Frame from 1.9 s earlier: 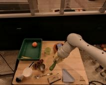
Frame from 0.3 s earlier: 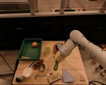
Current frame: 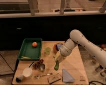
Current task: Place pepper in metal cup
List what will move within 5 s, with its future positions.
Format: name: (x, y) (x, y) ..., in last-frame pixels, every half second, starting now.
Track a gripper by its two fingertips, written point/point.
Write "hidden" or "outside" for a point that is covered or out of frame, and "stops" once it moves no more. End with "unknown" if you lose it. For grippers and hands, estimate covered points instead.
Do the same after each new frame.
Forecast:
green pepper: (57, 64) (58, 64) (52, 65) (48, 64) (43, 64) (40, 64) (38, 64) (36, 64) (36, 64) (37, 64) (38, 64)
robot's right gripper: (57, 63)/(56, 63) (57, 64)/(57, 63) (52, 63)/(52, 63) (48, 63)/(47, 62) (44, 63)/(43, 62) (40, 63)/(39, 63) (38, 62)/(37, 62) (37, 64)/(36, 64) (37, 64)/(36, 63) (38, 64)/(37, 64) (39, 64)/(38, 64)

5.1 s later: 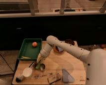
green pepper: (38, 64) (40, 65) (40, 65) (41, 66) (37, 71) (39, 73) stops
robot's right gripper: (39, 64)/(38, 64) (40, 64)/(39, 64) (43, 66)/(37, 64) (46, 66)/(35, 63) (46, 65)/(35, 63) (47, 65)/(36, 62) (48, 66)/(38, 63) stops

